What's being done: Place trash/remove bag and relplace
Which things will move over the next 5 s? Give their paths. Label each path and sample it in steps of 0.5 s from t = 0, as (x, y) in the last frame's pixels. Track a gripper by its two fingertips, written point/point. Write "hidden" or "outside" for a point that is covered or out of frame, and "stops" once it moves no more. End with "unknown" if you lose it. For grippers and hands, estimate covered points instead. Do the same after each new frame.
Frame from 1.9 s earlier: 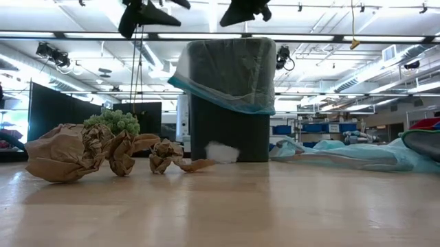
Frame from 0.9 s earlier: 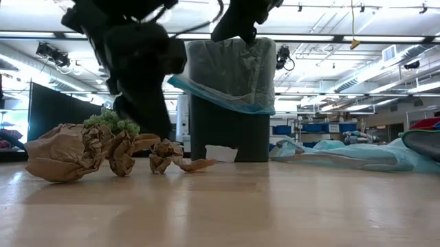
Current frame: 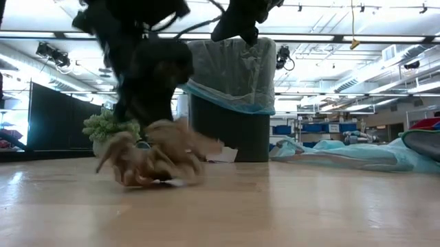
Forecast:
small brown paper scrap: (201, 144) (210, 50) (214, 27) hidden hidden hidden hidden hidden hidden hidden hidden
white paper scrap: (221, 154) (221, 154) (221, 154) (221, 154) (221, 154) (221, 154) (221, 154) (221, 154) (221, 154) (223, 154) (202, 65)
robot's left gripper: (172, 145)/(173, 145) (193, 54)/(194, 53) (203, 31)/(204, 31) (211, 49)/(214, 47) (208, 51)/(219, 44) (212, 42)/(222, 29) outside outside outside outside outside
robot's right gripper: (211, 36)/(211, 36) (226, 62)/(226, 62) (221, 67)/(221, 67) (220, 61)/(220, 61) (215, 73)/(215, 73) (206, 90)/(206, 90) (213, 138)/(214, 137) (210, 141)/(214, 133) (218, 154)/(220, 149) (221, 153)/(221, 153) (190, 51)/(190, 51)

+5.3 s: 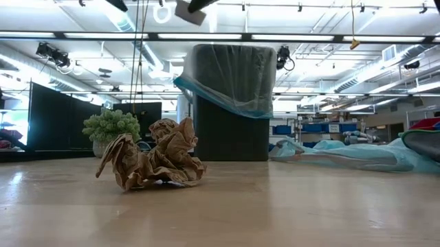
white paper scrap: (190, 12) (208, 29) hidden hidden hidden hidden hidden hidden hidden hidden hidden
black trash bin with plastic liner: (231, 102) (231, 102) (231, 102) (231, 102) (230, 100) (225, 90) (220, 80) (216, 75) stops
robot's left gripper: (127, 13)/(137, 3) (136, 27)/(147, 11) (132, 41)/(143, 24) (129, 41)/(139, 23) (129, 41)/(139, 23) (130, 41)/(141, 23) (126, 43)/(138, 24) (124, 43)/(136, 23) (64, 35)/(67, 8) outside outside
robot's right gripper: (190, 12)/(190, 12) (206, 30)/(206, 30) (217, 41)/(219, 40) (217, 31)/(220, 34) (229, 54)/(230, 56) (224, 45)/(224, 45) (216, 15)/(216, 15) (214, 10)/(215, 14) outside outside outside

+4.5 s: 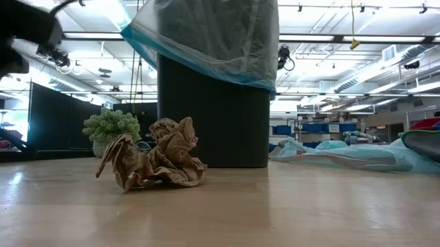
long whitish paper scrap: hidden hidden (12, 154) (43, 81) hidden hidden hidden hidden hidden hidden hidden
robot's left gripper: outside outside outside (25, 98)/(25, 98) outside outside outside (207, 7)/outside outside outside outside

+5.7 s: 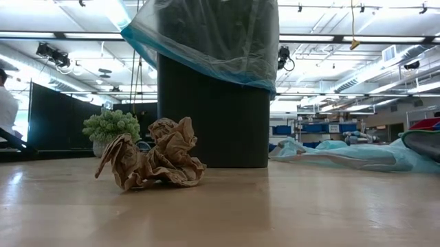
large crumpled brown paper: (154, 156) (154, 156) (157, 155) (168, 138) (172, 70) (176, 3) hidden hidden hidden hidden hidden
robot's right gripper: outside (149, 92)/(162, 101) (160, 115)/(170, 120) (184, 145)/(191, 148) (195, 141)/(195, 141) outside outside outside outside outside/(224, 3) outside

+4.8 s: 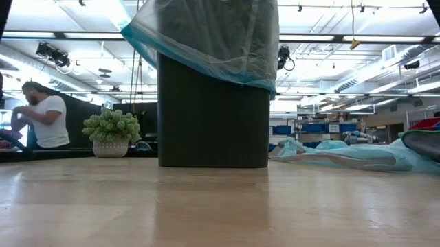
robot's left gripper: outside outside outside outside outside outside outside (84, 14)/outside (42, 75)/(29, 63) outside outside
robot's right gripper: outside/(229, 6) outside outside outside outside outside outside outside outside stops

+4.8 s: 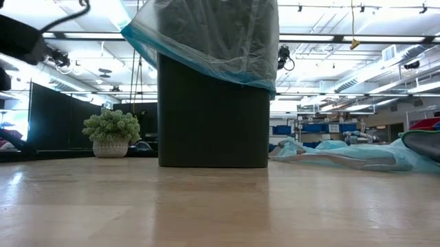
robot's left gripper: outside outside outside outside outside (58, 25)/(58, 25) outside outside (206, 0)/outside outside outside

